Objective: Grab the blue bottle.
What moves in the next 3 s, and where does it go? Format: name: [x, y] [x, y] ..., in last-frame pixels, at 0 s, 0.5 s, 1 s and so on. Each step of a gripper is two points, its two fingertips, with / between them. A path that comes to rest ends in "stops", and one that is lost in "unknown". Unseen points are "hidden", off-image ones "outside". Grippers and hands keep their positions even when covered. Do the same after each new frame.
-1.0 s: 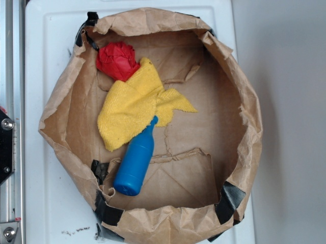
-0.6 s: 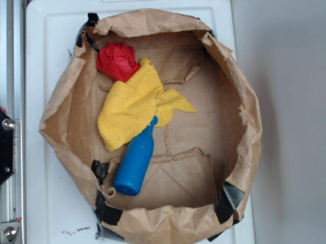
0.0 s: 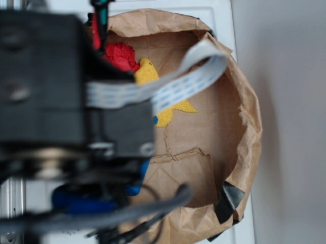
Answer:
blue plastic bottle: [135, 160] [135, 160] [135, 160] [135, 161] [133, 163] [127, 170] [125, 173]
black robot gripper: [66, 119]/[115, 170] [80, 121]/[125, 168] [94, 122]/[135, 166] [104, 120]/[142, 156] [104, 139]/[142, 172] [98, 163]/[134, 192] [98, 172]/[131, 198]

